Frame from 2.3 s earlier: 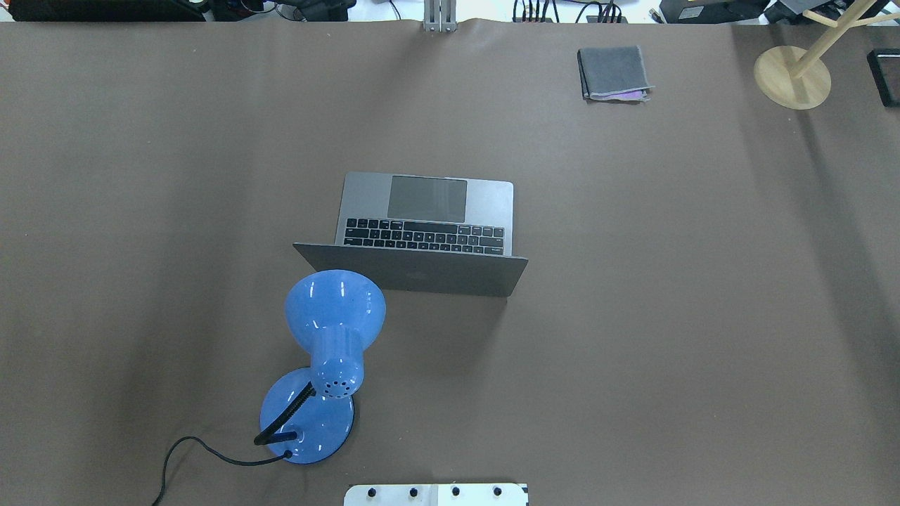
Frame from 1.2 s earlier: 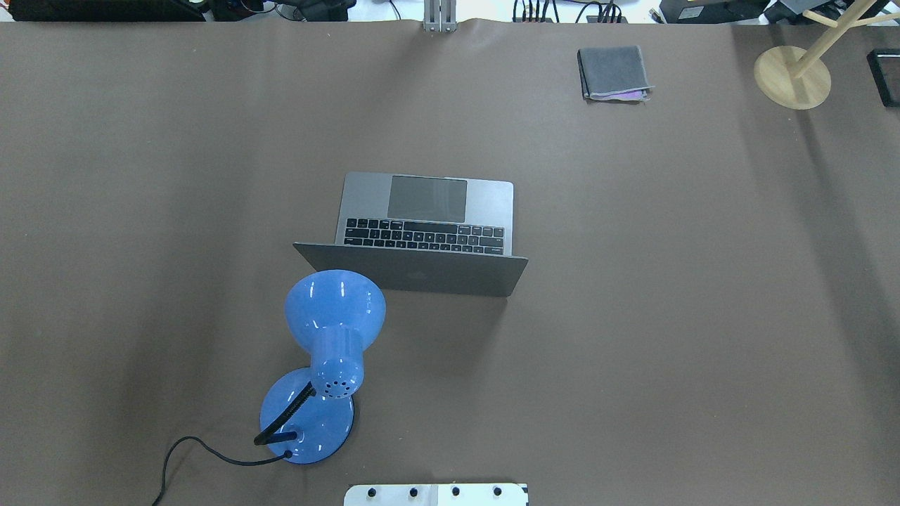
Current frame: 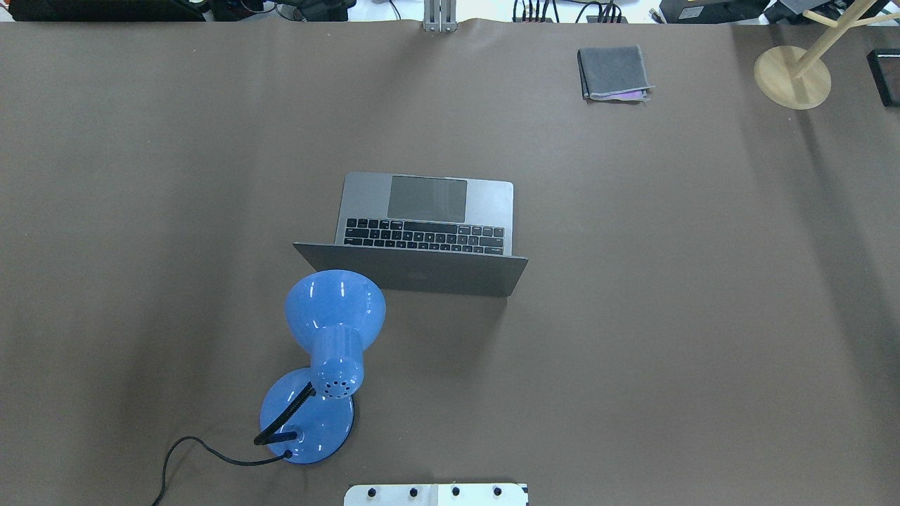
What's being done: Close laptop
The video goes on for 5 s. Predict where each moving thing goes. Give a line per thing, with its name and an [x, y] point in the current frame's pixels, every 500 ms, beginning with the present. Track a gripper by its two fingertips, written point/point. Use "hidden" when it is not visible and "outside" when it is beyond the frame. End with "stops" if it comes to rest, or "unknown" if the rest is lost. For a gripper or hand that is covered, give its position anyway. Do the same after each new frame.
robot's left gripper: outside outside outside outside outside/[25, 109] [121, 149]/[160, 140] [190, 202]/[191, 202] [235, 247]/[235, 247] [268, 281]/[268, 281] [298, 296]/[298, 296] [319, 295]/[319, 295]
robot's right gripper: outside outside outside [869, 147]/outside [763, 134]/[810, 138] [673, 184]/[713, 192] [626, 272]/[627, 272] [593, 326]/[593, 326] [558, 349]/[558, 349] [524, 332]/[524, 332] [516, 302]/[516, 302]

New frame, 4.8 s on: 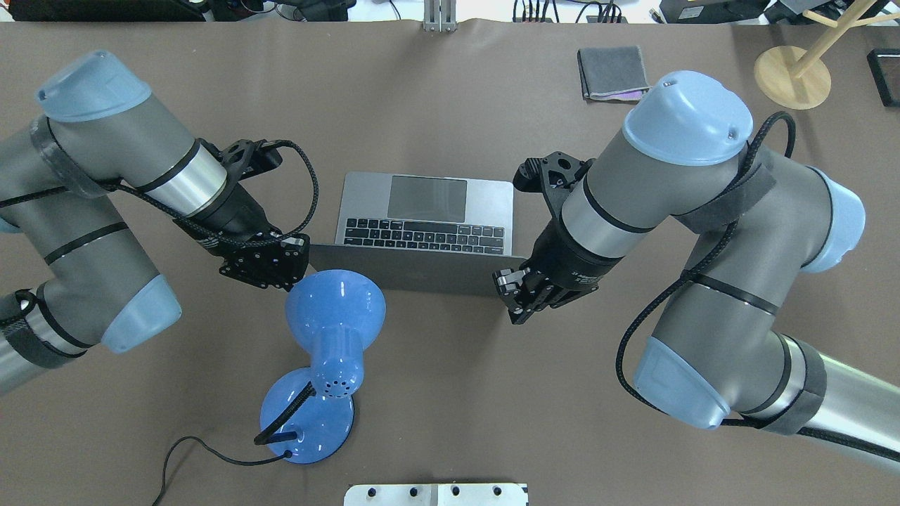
robot's left gripper: [309, 297]/[309, 297] [330, 295]/[330, 295] [344, 280]/[344, 280] [352, 229]/[352, 229] [358, 196]/[358, 196] [362, 186]/[362, 186] [360, 185]/[360, 185] [365, 180]/[365, 180] [367, 178]/[367, 178] [344, 154]/[349, 153] [190, 108]/[229, 98]
robot's right gripper: [515, 318]/[515, 318] [514, 285]/[514, 285] [506, 249]/[506, 249] [508, 223]/[508, 223] [488, 196]/[488, 196] [476, 168]/[476, 168] [468, 161]/[468, 161] [463, 171]/[463, 171] [461, 169]/[461, 169] [482, 136]/[483, 136] [585, 97]/[616, 105]

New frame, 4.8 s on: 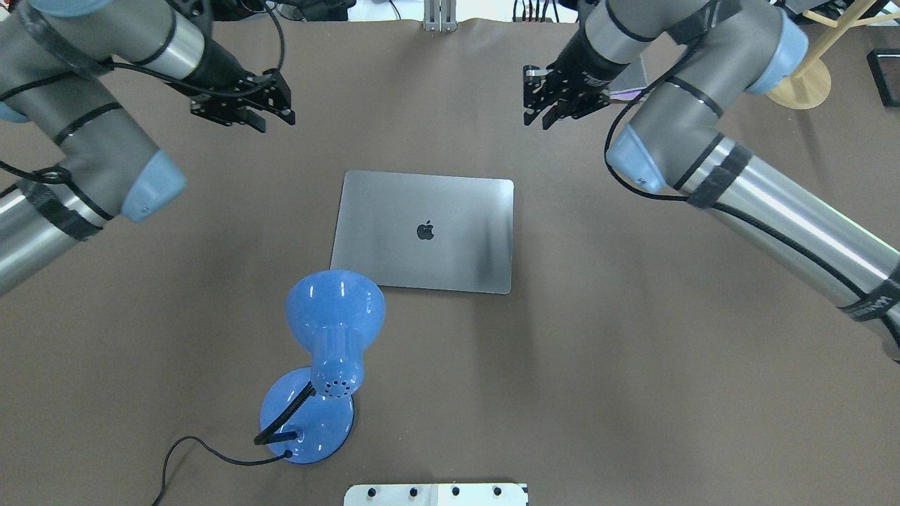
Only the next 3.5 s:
robot's left gripper: [271, 128]/[293, 122] [109, 112]/[161, 103] outside/[49, 132] outside outside outside stops
robot's right gripper: [526, 121]/[540, 124] [661, 77]/[715, 87] [839, 91]/[899, 84] outside outside outside outside outside

